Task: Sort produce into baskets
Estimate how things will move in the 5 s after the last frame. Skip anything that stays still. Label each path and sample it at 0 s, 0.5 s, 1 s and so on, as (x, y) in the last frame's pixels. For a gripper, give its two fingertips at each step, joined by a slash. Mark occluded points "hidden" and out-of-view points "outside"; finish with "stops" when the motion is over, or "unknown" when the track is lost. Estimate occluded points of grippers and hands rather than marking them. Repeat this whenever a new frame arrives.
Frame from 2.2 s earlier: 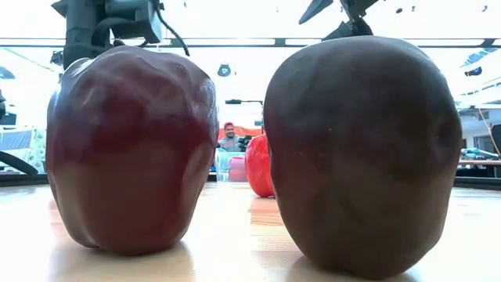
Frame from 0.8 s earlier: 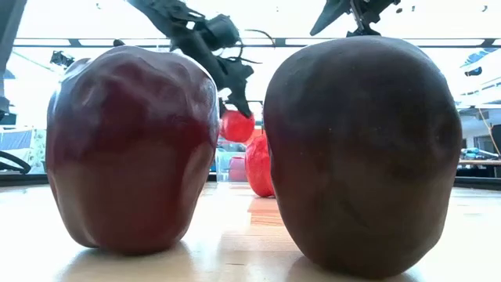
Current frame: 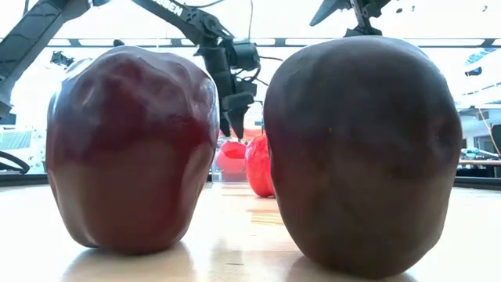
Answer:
red bell pepper with green stem: (268, 165) (268, 165) (268, 165) (268, 165) (275, 154) hidden hidden (260, 132) (256, 144) stops
robot's left gripper: (228, 135)/(240, 138) (241, 115)/(244, 100) (287, 104)/(274, 79) (291, 152)/(272, 146) (287, 155)/(275, 151) (287, 115)/(289, 111) (261, 119)/(269, 117) (253, 127)/(268, 125) (249, 127)/(266, 122) (242, 90)/(258, 79) (202, 55)/(211, 32)
robot's right gripper: (312, 21)/(327, 50) (308, 12)/(325, 44) outside/(331, 34) outside/(339, 24) outside/(357, 29) (350, 8)/(366, 33) (341, 34)/(358, 54) (333, 38)/(350, 57) (331, 34)/(347, 55) (305, 28)/(321, 52) outside/(264, 35)

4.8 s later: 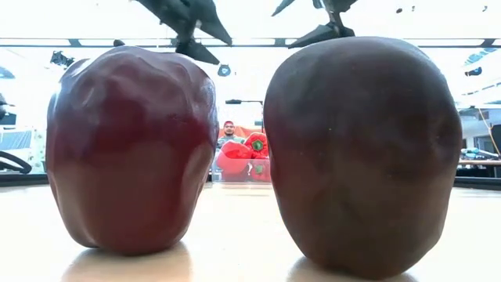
robot's left gripper: (219, 64)/(232, 44) (165, 42)/(160, 12) (31, 64)/outside outside outside (73, 68)/(67, 25) outside outside outside outside outside
robot's right gripper: (271, 13)/(287, 43) outside/(246, 22) outside outside outside outside outside outside outside outside outside

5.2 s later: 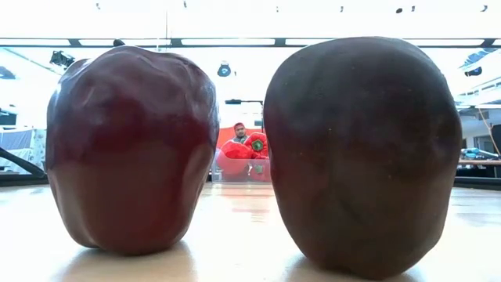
robot's left gripper: outside outside outside outside outside (210, 58)/(226, 39) (219, 59)/(229, 52) (202, 114)/(207, 105) (191, 105)/(192, 87) (118, 110)/(102, 83) (36, 129)/(3, 96)
robot's right gripper: outside outside outside outside outside (303, 50)/(326, 72) (338, 109)/(366, 111) (332, 132)/(362, 133) (322, 95)/(347, 105) (277, 9)/(292, 43) outside

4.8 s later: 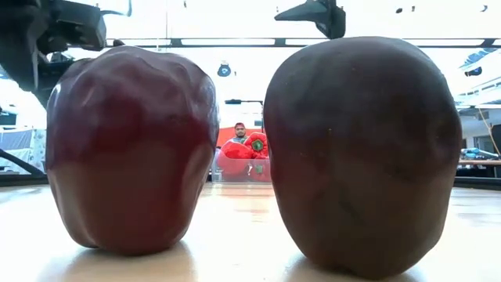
red apple: hidden hidden hidden hidden hidden hidden (55, 137) (214, 164) (238, 169) (230, 170) (231, 156)
robot's left gripper: (61, 122)/(29, 91) outside outside outside outside outside (56, 135)/(81, 93) (200, 70)/(211, 42) (167, 75)/(180, 60) (161, 94)/(174, 78) (164, 101)/(180, 83)
robot's right gripper: outside/(276, 12) outside outside/(276, 12) outside/(278, 11) outside/(277, 14) outside/(278, 14) outside/(275, 26) (239, 9)/(261, 62) (242, 100)/(270, 137) (252, 120)/(258, 135) (217, 126)/(243, 156)

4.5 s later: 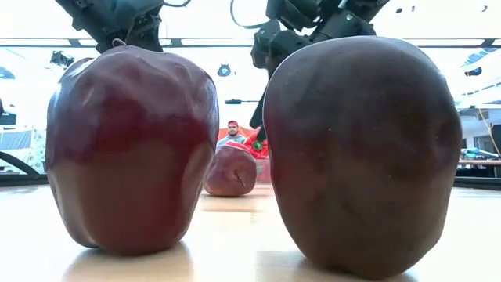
red apple: (230, 170) (231, 156) (232, 143) (233, 129) hidden hidden hidden hidden hidden hidden hidden
glossy dark red apple: (132, 149) (132, 149) (132, 149) (132, 149) (132, 149) (132, 149) (132, 149) (132, 149) (138, 147) (176, 141) (246, 132)
robot's left gripper: (161, 94)/(174, 78) (164, 101)/(180, 83) (164, 101)/(180, 83) (184, 85)/(199, 67) (233, 62)/(241, 39) (237, 74)/(247, 53) (239, 70)/(240, 38) (191, 65)/outside (179, 107)/(107, 37) (223, 155)/(160, 109) (253, 136)/(258, 114)
robot's right gripper: (252, 120)/(258, 135) (217, 126)/(243, 156) (219, 154)/(242, 178) (237, 116)/(247, 130) (322, 102)/(336, 104) (370, 130)/(389, 128) (356, 119)/(381, 121) (331, 81)/(356, 94) (334, 53)/(356, 75) (346, 40)/(367, 68) (352, 17)/(371, 56)

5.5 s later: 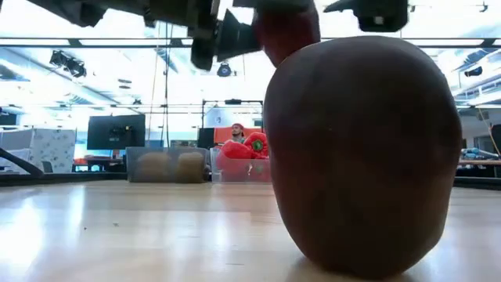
glossy dark red apple: (287, 28) (298, 13) (310, 4) (322, 5) (339, 25) (359, 50) hidden hidden hidden hidden (296, 167)
robot's left gripper: (282, 39)/(306, 3) (296, 19)/outside (306, 2)/outside outside outside (306, 24)/outside (312, 135)/(344, 121) (315, 126)/(339, 92) (285, 134)/(306, 107) (299, 121)/(314, 91) (265, 118)/(271, 99)
robot's right gripper: outside/(328, 3) outside outside outside/(332, 13) outside/(325, 9) outside/(318, 16) (364, 97)/(374, 114) (423, 60)/(419, 106) (376, 94)/(364, 132) (383, 162)/(365, 182) (354, 172)/(353, 178)

